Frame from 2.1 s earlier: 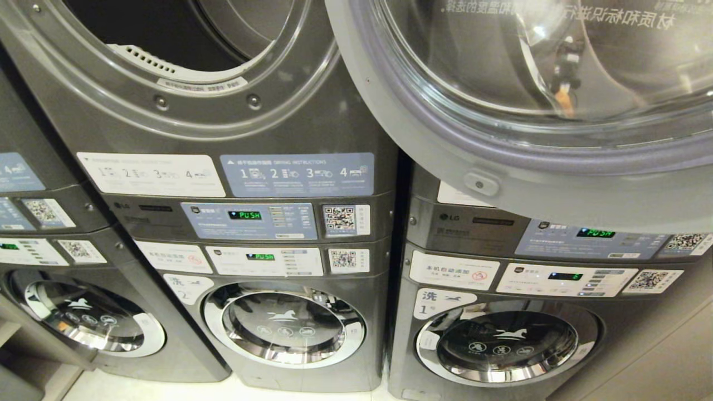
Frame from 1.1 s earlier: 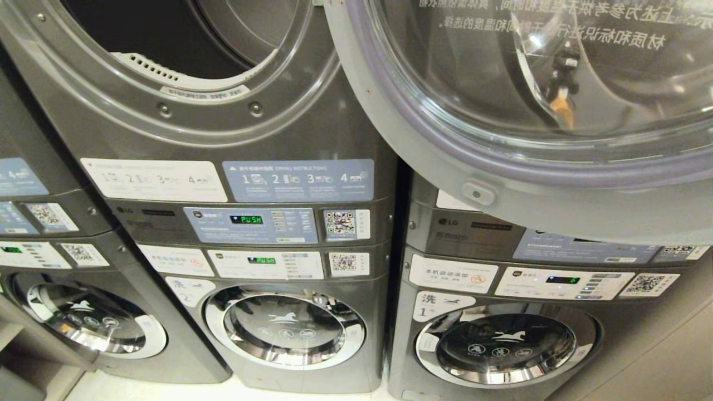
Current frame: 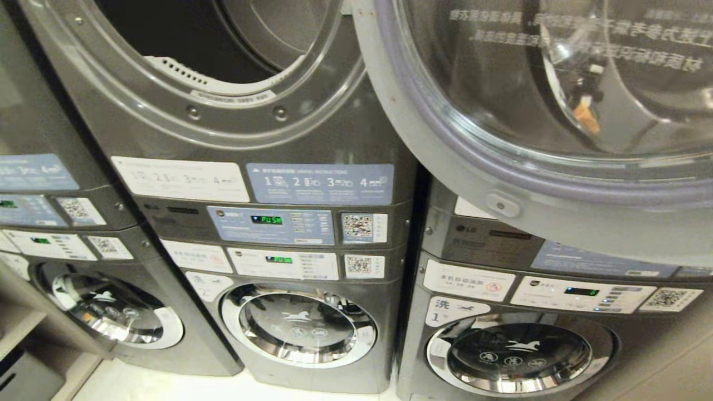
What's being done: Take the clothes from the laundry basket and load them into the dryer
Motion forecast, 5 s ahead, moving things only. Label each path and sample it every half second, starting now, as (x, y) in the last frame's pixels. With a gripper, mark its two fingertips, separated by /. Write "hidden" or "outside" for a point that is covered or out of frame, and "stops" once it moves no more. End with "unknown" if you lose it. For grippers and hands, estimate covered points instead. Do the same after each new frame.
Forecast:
yellow shirt: hidden (629, 397) hidden hidden (624, 394) (633, 394) (642, 394) (635, 397) (632, 398) (644, 397) hidden

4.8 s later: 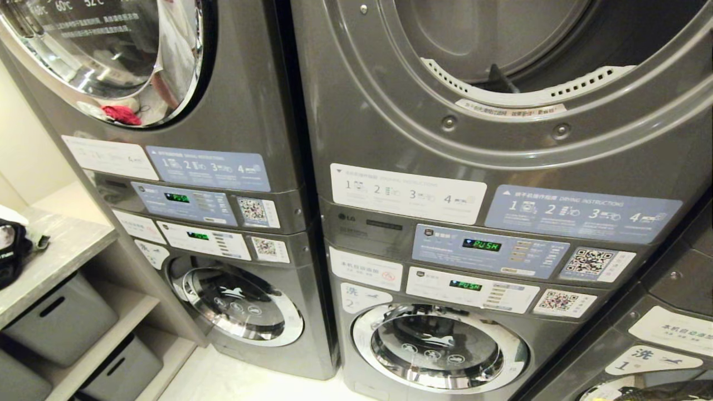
yellow shirt: hidden (623, 399) (631, 398) hidden hidden hidden (660, 292) (641, 241) (603, 189) (583, 170) (594, 170)

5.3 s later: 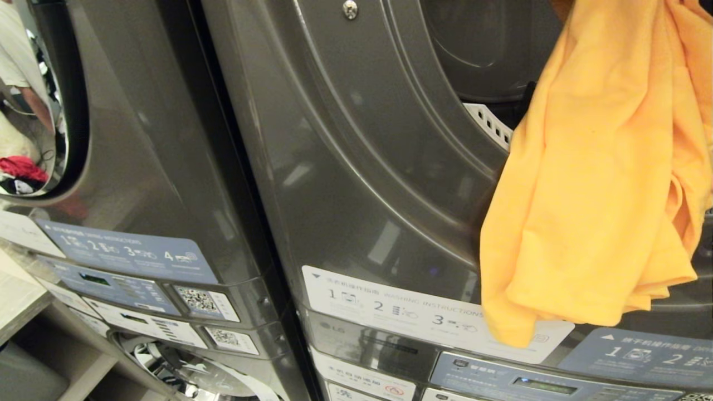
yellow shirt: (607, 173) (596, 202) (594, 223) stops
right gripper: outside outside outside outside outside outside (562, 117)/(683, 72) (543, 118)/(662, 76) (538, 128)/(654, 87) (542, 151)/(649, 106) (540, 177)/(632, 130)

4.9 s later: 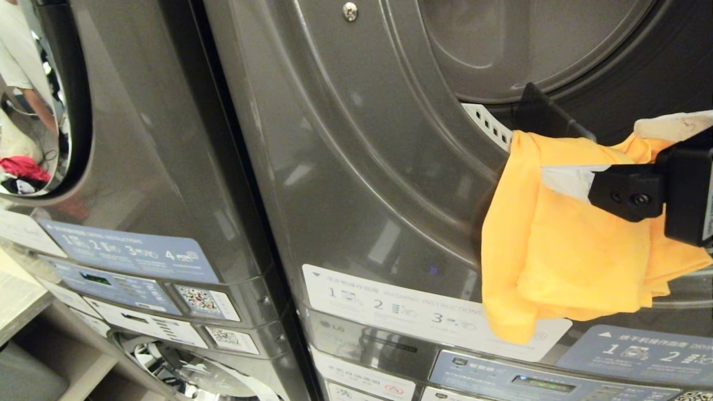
yellow shirt: (592, 223) (592, 223) (590, 223) (589, 223) (586, 218) (577, 189) (562, 135) (529, 96) (515, 103) (522, 109) (538, 107)
right gripper: (541, 176)/(635, 128) (531, 183)/(611, 144) (540, 198)/(612, 155) (559, 206)/(612, 169) (571, 193)/(596, 176) (570, 146)/(582, 141) (552, 81)/(560, 75) (493, 39)/(500, 34) (480, 53)/(488, 49) (491, 61)/(501, 55) (504, 66)/(521, 57)

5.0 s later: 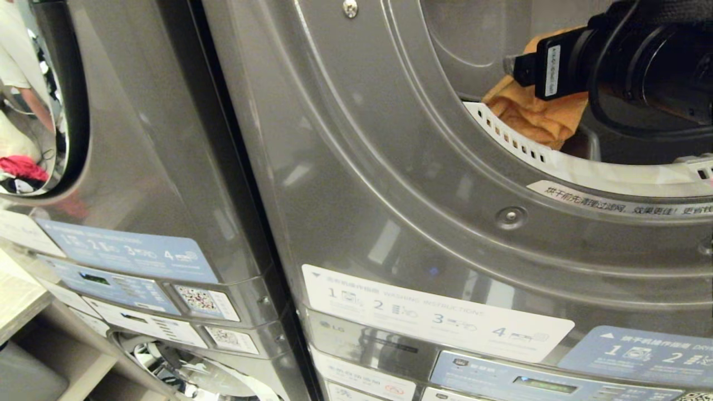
yellow shirt: (538, 107) (544, 125) stops
right gripper: (504, 66)/(521, 57) (509, 61)/(541, 49) (529, 40)/(573, 30) (555, 10)/(611, 5) (585, 58)/(604, 48) (650, 130)/(657, 121) outside outside outside outside outside

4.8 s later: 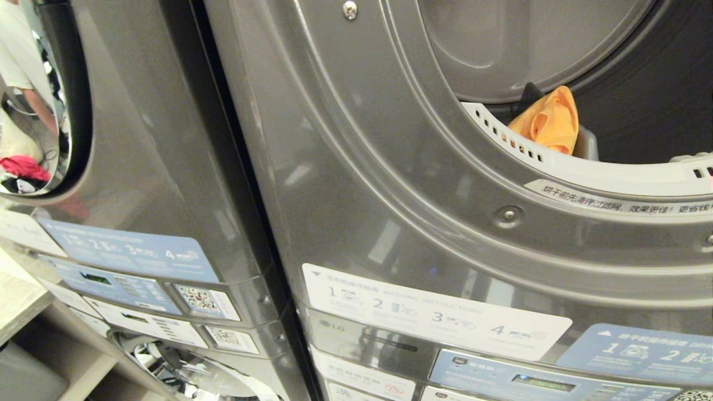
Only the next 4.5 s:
yellow shirt: (546, 129) (546, 129) (546, 129) (544, 128) (521, 106) (511, 95) (459, 92) (403, 91) (384, 90) (384, 90)

